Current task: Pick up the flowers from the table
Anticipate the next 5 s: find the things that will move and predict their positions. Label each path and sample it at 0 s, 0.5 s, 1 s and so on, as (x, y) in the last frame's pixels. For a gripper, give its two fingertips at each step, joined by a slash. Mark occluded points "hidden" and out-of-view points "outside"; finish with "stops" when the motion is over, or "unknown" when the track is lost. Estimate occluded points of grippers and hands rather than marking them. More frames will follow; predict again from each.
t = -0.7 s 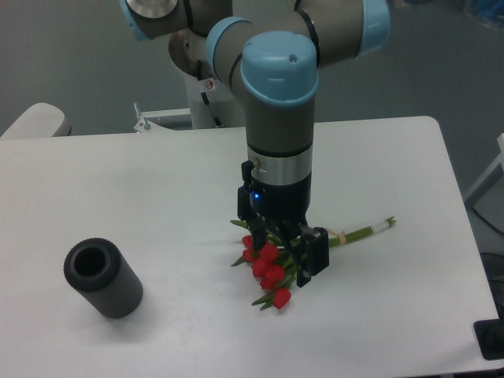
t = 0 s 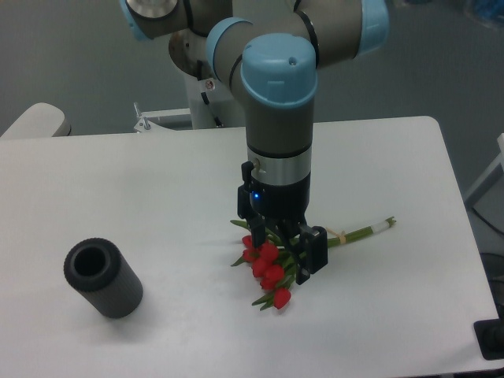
red tulip bouquet: (295, 257) (295, 257) (295, 257) (295, 257) (295, 257) (295, 257) (295, 257) (294, 257) (292, 258) (282, 272) (245, 288)
gripper: (300, 280)/(260, 247) (293, 268)/(255, 236) (312, 244)/(278, 215) (320, 257)/(289, 226) (324, 259)/(296, 228) (319, 259)/(294, 228) (314, 260)/(289, 230) (313, 261)/(289, 233) (308, 257)/(297, 244) (308, 268)/(297, 255) (274, 295)/(261, 281)

